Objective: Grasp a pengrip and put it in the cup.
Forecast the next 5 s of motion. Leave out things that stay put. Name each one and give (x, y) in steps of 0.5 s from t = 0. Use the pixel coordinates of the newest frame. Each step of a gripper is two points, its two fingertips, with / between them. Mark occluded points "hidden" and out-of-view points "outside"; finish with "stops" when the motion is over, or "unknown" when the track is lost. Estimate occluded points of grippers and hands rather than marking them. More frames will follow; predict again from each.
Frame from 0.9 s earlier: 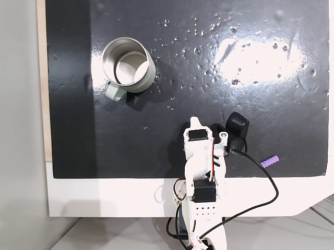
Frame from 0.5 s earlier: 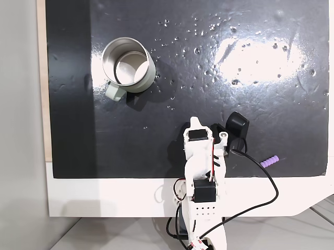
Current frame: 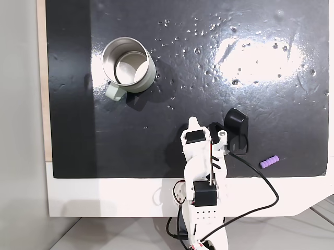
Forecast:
gripper: (198, 118)/(198, 118) (225, 123)/(225, 123) (271, 150)/(270, 147) (276, 168)/(268, 151) (277, 173)/(267, 158) (275, 169)/(271, 163) (276, 155)/(276, 154) (260, 120)/(260, 119) (209, 90)/(209, 90) (166, 65)/(166, 64) (127, 58)/(126, 58)

